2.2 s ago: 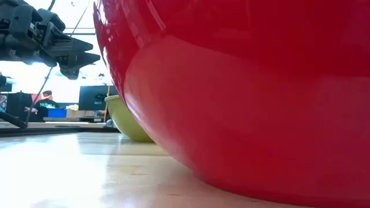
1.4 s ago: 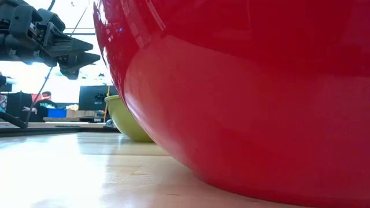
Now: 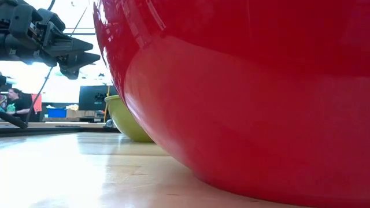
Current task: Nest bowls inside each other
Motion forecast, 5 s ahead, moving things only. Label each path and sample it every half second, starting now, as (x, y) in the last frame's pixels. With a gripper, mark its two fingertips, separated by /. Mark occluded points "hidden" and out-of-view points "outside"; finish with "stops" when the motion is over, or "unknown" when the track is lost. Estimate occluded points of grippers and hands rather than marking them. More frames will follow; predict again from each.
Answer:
black robot gripper: (93, 46)/(101, 57) (94, 40)/(100, 52) (95, 33)/(100, 47) (107, 33)/(108, 46) (119, 34)/(116, 46) (119, 34)/(117, 47) (120, 35)/(117, 47) (120, 32)/(117, 46) (122, 32)/(118, 47) (125, 29)/(120, 49) (123, 24)/(120, 46)

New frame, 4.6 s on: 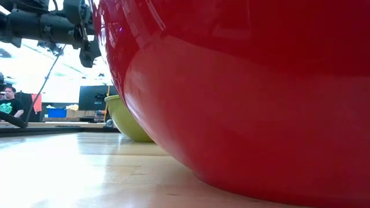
lime green bowl: (149, 116) (149, 116) (149, 116) (149, 116) (149, 116) (149, 116) (149, 116) (149, 116) (149, 116) (147, 116) (166, 110)

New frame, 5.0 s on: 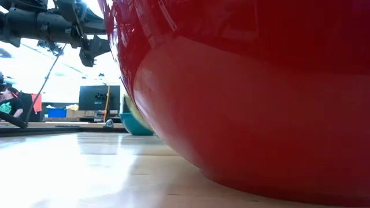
small teal bowl: (142, 124) (142, 124) (142, 124) (142, 124) (142, 124) (141, 121) (137, 112) hidden hidden hidden hidden
black robot gripper: (121, 29)/(119, 47) (119, 56)/(117, 67) (130, 78)/(126, 83) (140, 99)/(135, 100) (146, 115)/(142, 114) (140, 122)/(141, 120) (139, 116)/(140, 114) outside outside outside outside

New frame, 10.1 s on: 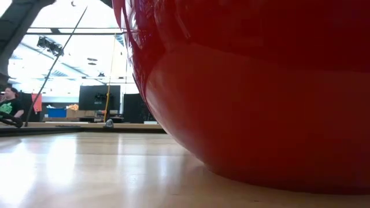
black robot gripper: outside outside outside outside outside outside outside (104, 33)/(110, 41) (89, 39)/(96, 46) (79, 32)/(88, 39) (74, 26)/(84, 33)

